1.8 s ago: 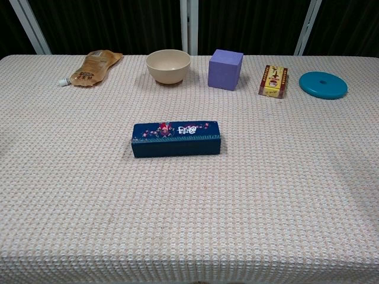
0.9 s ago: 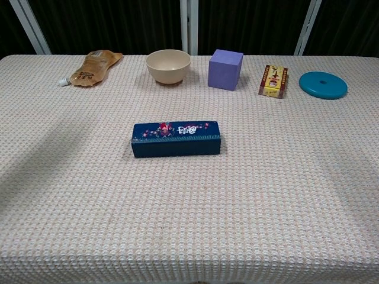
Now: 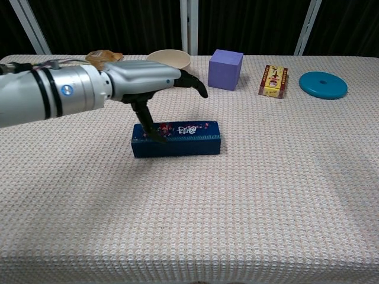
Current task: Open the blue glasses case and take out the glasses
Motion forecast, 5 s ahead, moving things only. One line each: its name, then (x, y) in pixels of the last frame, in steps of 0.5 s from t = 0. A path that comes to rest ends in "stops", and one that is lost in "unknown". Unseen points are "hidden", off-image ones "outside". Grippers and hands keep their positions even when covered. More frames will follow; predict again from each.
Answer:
blue glasses case: (176, 139) (161, 124) (146, 113) (136, 110) (141, 111) (159, 111) (168, 111) (168, 111) (149, 118) stops
left robot hand: (166, 141) (168, 125) (154, 111) (105, 120) (81, 149) (128, 148) (158, 127) (155, 118) (130, 128) (136, 118) (136, 116)

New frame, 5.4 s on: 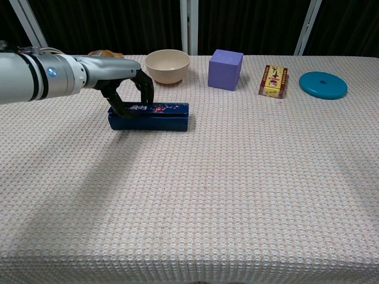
blue glasses case: (149, 117) (138, 112) (133, 102) (134, 100) (134, 100) (142, 108) (145, 121) (129, 133) (129, 133) (137, 138) (154, 146)
thin-framed glasses: hidden hidden hidden hidden hidden hidden hidden (110, 130) (110, 130) (122, 130) (142, 134)
left robot hand: (136, 115) (126, 103) (116, 87) (115, 85) (132, 96) (138, 112) (130, 124) (92, 115) (75, 101) (101, 105) (131, 115)

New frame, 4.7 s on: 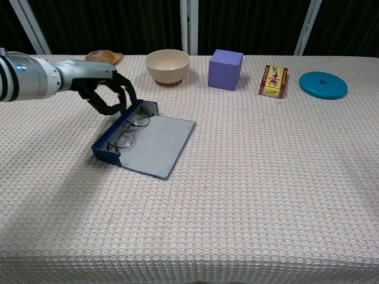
blue glasses case: (143, 141) (162, 150) (169, 154) (169, 154) (166, 155) (137, 151) (131, 140) stops
thin-framed glasses: (130, 131) (150, 136) (158, 138) (158, 138) (156, 138) (143, 131) (143, 124) (143, 124) (143, 124) (143, 124) (142, 121)
left robot hand: (122, 106) (138, 121) (146, 140) (139, 150) (130, 151) (110, 126) (124, 114) (140, 115) (139, 115) (137, 115) (136, 111)

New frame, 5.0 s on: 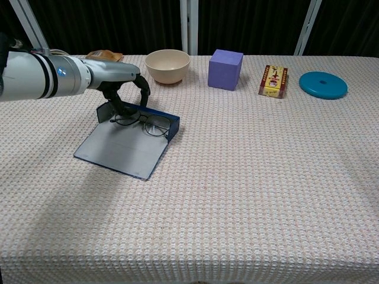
blue glasses case: (129, 140) (139, 124) (150, 104) (151, 105) (152, 115) stops
thin-framed glasses: (142, 121) (152, 108) (157, 88) (152, 105) (148, 133) (147, 138) (147, 138) (147, 138) (147, 138) (146, 138) (137, 129)
left robot hand: (136, 111) (148, 96) (152, 76) (152, 79) (152, 96) (144, 107) (139, 131) (144, 138) (143, 141) (145, 137) (132, 132)

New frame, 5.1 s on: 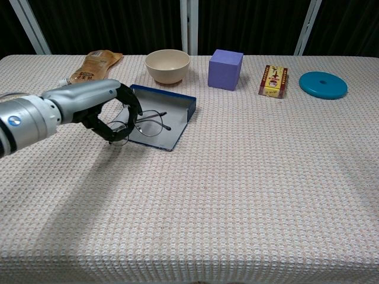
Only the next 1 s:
thin-framed glasses: (135, 127) (116, 153) (108, 163)
left robot hand: (129, 131) (109, 160) (62, 122)

